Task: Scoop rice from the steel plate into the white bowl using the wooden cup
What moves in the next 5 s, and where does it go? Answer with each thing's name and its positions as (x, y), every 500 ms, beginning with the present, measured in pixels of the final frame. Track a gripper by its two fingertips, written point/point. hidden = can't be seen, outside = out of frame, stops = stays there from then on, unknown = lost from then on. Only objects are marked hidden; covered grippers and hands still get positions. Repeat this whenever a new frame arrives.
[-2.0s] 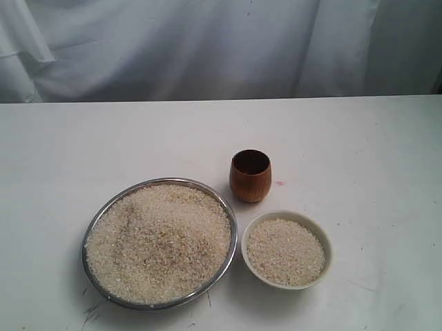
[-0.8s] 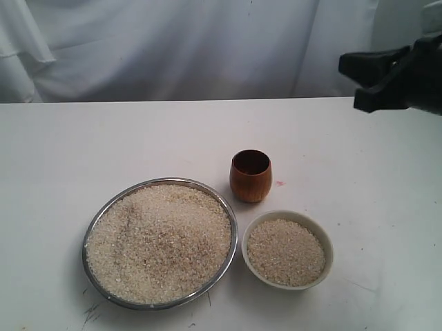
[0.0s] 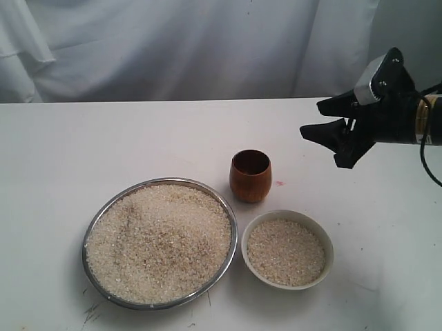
wooden cup: (251, 176) (251, 176) (251, 176) (251, 176) (246, 173) (246, 172) (246, 171) (248, 162) (254, 136) (252, 75) (314, 23)
robot's right gripper: (302, 133)/(318, 109) (296, 154)/(320, 116) (282, 169)/(294, 136) (267, 179)/(274, 145) (249, 183)/(254, 150) (233, 191)/(236, 156) (227, 190)/(231, 160) (231, 182)/(235, 161) (233, 151)/(243, 136) (230, 89)/(243, 59) (296, 34)/(328, 0)

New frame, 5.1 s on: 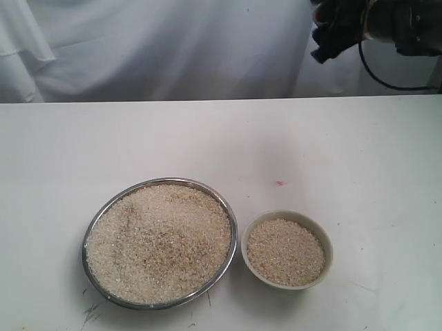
wooden cup: (330, 14) hidden hidden hidden hidden (189, 188) hidden hidden hidden (167, 224) (173, 201)
robot's right gripper: (317, 36)/(350, 1) (294, 127)/(309, 89) (231, 140)/(229, 95) (203, 163)/(189, 118) (194, 194)/(166, 158) (198, 205)/(165, 175) (192, 224)/(160, 194) (174, 246)/(147, 209) (170, 243)/(149, 202) (164, 250)/(152, 204) (168, 242)/(163, 194)

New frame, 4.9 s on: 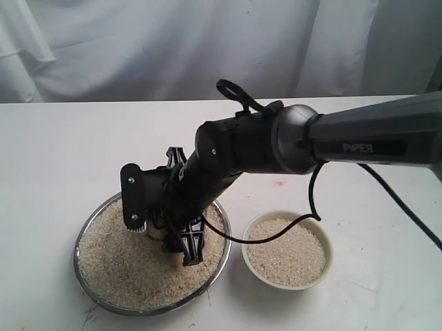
wooden cup: (168, 212) (193, 157) (256, 141) (287, 176) (296, 186) (295, 186) (290, 182) (296, 172) (294, 161) (290, 151) (288, 163)
robot's right gripper: (168, 247)/(162, 200) (190, 194)/(189, 147) (251, 180)/(249, 129) (293, 211)/(282, 160) (302, 207)/(283, 159) (302, 205)/(277, 161) (293, 199)/(264, 162) (301, 191)/(273, 158) (294, 172)/(267, 141) (289, 160)/(263, 132) (287, 178)/(259, 154)

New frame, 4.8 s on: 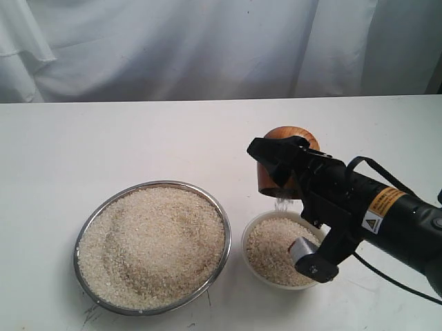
wooden cup: (287, 163) (288, 164) (270, 149) (209, 142) (159, 176) (164, 192) (168, 209) (170, 217) (171, 222) (171, 228) (168, 217)
robot's right gripper: (284, 168)/(256, 144) (287, 176)/(259, 152) (275, 158)/(261, 109) (197, 179)/(178, 132) (157, 210)/(132, 169) (152, 211)/(129, 168) (187, 237)/(159, 197) (182, 252)/(156, 211) (177, 252)/(154, 211) (187, 255)/(167, 213) (175, 246)/(160, 202)

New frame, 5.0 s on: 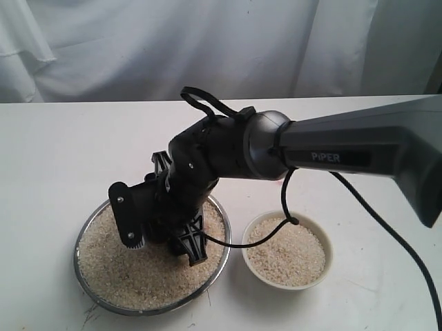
wooden cup: (168, 217) (164, 212) (166, 212) (164, 208) (163, 204) (157, 193) (153, 175) (161, 177) (169, 196) (177, 215) (176, 216)
robot's right gripper: (175, 246)/(160, 202) (169, 244)/(159, 198) (170, 245)/(160, 199) (171, 219)/(154, 177) (162, 236)/(152, 190) (158, 235)/(158, 189) (136, 186)/(160, 147) (153, 220)/(173, 180) (161, 236)/(174, 189) (161, 229)/(174, 180) (162, 223)/(185, 184)

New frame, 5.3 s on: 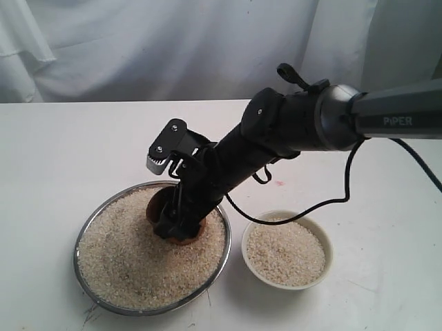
wooden cup: (176, 216) (173, 213) (172, 214) (170, 217) (171, 215) (175, 210) (142, 190) (122, 195) (126, 203) (135, 214) (140, 231)
robot's right gripper: (160, 233)/(180, 194) (172, 228)/(189, 190) (170, 237)/(186, 199) (164, 246)/(181, 209) (164, 248)/(179, 212) (175, 238)/(184, 197) (148, 218)/(133, 171) (144, 203)/(108, 173) (145, 205)/(110, 182) (156, 231)/(119, 204) (166, 258)/(130, 224)

